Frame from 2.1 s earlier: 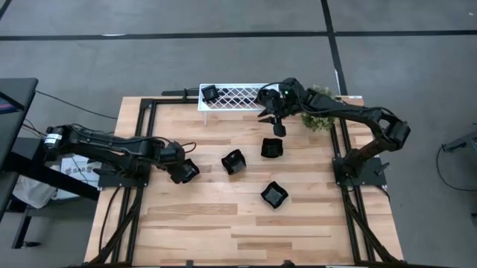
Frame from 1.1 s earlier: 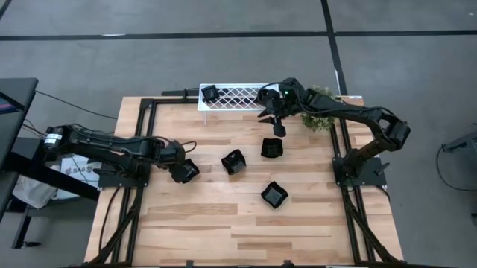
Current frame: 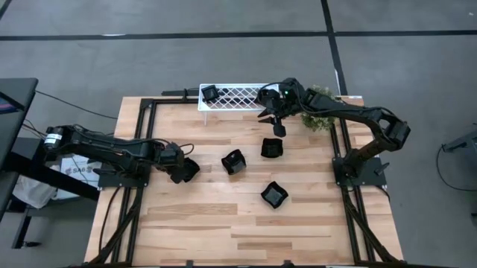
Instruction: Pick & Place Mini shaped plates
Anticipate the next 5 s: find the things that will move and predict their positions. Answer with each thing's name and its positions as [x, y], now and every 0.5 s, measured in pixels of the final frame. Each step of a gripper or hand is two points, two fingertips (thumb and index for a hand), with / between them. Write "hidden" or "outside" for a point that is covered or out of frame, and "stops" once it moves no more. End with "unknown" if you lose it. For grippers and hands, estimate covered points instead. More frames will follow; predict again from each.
small black plate: [189, 167] [193, 160] [198, 152] [209, 140] [216, 150] [216, 150] [214, 150] [213, 150] [214, 151] [214, 147] [219, 136]
robot's left gripper: [176, 167]/[176, 167] [177, 165]/[177, 165] [187, 153]/[187, 153] [199, 141]/[199, 141] [206, 152]/[206, 152] [206, 152]/[206, 152] [204, 152]/[204, 152] [203, 152]/[203, 152] [204, 153]/[204, 154] [205, 149]/[206, 150] [199, 139]/[200, 142]
robot's right gripper: [258, 121]/[258, 117] [258, 121]/[258, 117] [257, 124]/[256, 120] [250, 129]/[249, 125] [242, 145]/[240, 142] [234, 154]/[232, 151] [226, 155]/[223, 153] [225, 153]/[223, 151] [225, 150]/[225, 150] [224, 150]/[224, 150] [229, 141]/[229, 141]

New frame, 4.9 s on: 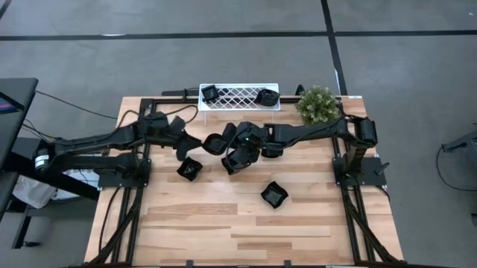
small black plate: [215, 144] [237, 110] [265, 92] [266, 94] stops
hand on the right: outside outside [316, 265]/[315, 258] [319, 265]/[318, 256] [320, 264]/[322, 254] [321, 262]/[326, 251] [328, 260]/[331, 244] [331, 255]/[336, 240] outside outside outside
robot's left gripper: [201, 142]/[202, 144] [194, 134]/[195, 137] [198, 138]/[198, 142] [198, 136]/[199, 140] [198, 134]/[199, 138] [198, 134]/[199, 138] [198, 134]/[199, 138] [198, 134]/[199, 138] [202, 136]/[203, 140] [209, 138]/[210, 142] [209, 138]/[210, 142]
robot's right gripper: [227, 145]/[227, 145] [250, 108]/[250, 108] [273, 97]/[273, 97] [276, 99]/[276, 99] [277, 101]/[276, 98] [280, 101]/[278, 94] [282, 90]/[282, 81] [280, 68]/[283, 60] [269, 97]/[270, 89] [262, 134]/[260, 128] [271, 160]/[270, 157]

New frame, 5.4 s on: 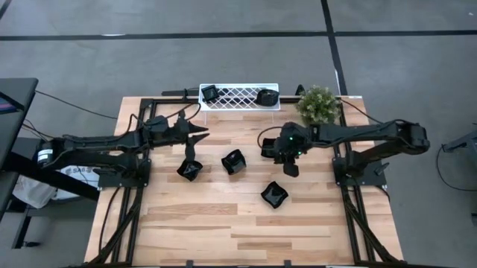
black square mini plate: [189, 170] [189, 170] [189, 170] [189, 170] [189, 170] [189, 170] [189, 170] [191, 170] [191, 170] [204, 157] [223, 108]
robot's left gripper: [208, 130]/[209, 134] [195, 141]/[197, 145] [182, 158]/[185, 160] [178, 162]/[182, 164] [180, 162]/[183, 165] [180, 159]/[185, 163] [181, 163]/[186, 167] [183, 165]/[185, 166] [185, 165]/[186, 165] [199, 150]/[199, 150] [214, 101]/[214, 101]

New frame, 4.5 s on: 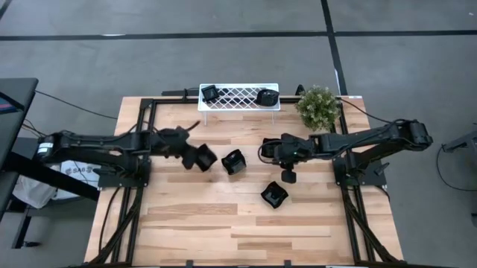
black square mini plate: [204, 157] [223, 108] [233, 94] [237, 93] [238, 95] [238, 95] [237, 95] stops
robot's left gripper: [199, 150]/[199, 150] [214, 101]/[214, 101] [228, 86]/[228, 86] [229, 86]/[229, 86] [230, 89]/[231, 89] [230, 88]/[230, 88] [229, 87]/[231, 89] [230, 87]/[232, 90] [227, 133]/[228, 137] [223, 158]/[222, 162] [227, 170]/[225, 174]

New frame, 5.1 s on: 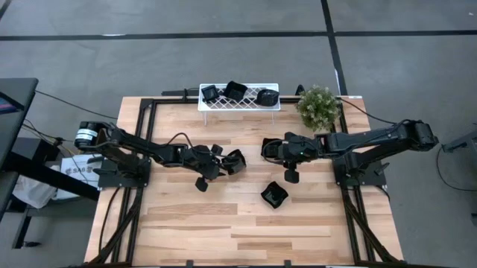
black square mini plate: [234, 162] [234, 162] [234, 162] [234, 162] [234, 160] [232, 150] [231, 140] [231, 125] [233, 106] [235, 87] [236, 82]
robot's left gripper: [227, 171]/[225, 174] [227, 169]/[225, 173] [228, 169]/[226, 172] [229, 169]/[227, 172] [229, 170]/[228, 172] [229, 171]/[229, 171] [229, 160]/[229, 160] [222, 126]/[222, 126] [219, 88]/[219, 89] [233, 92]/[233, 92] [233, 99]/[232, 99]

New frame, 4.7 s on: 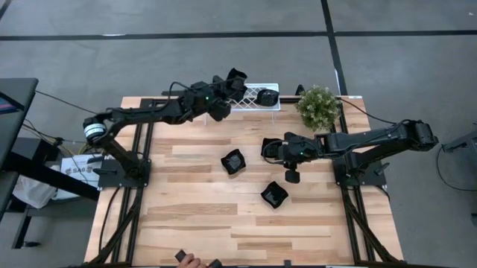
black square mini plate: [236, 80] [236, 84] [236, 88] stops
robot's left gripper: [234, 93]/[234, 93] [231, 98]/[231, 98] [232, 97]/[231, 99] [228, 93]/[228, 97] [239, 134]/[239, 139] [248, 157]/[248, 163] [219, 159]/[220, 163] [211, 163]/[212, 167] stops
robot's right gripper: [275, 163]/[275, 160] [275, 163]/[275, 160] [275, 163]/[275, 160] [276, 164]/[277, 162] [283, 168]/[284, 165] [286, 182]/[285, 179] [283, 183]/[284, 179] [278, 189]/[280, 180] [277, 188]/[279, 181] [278, 186]/[278, 185] [275, 185]/[275, 185]

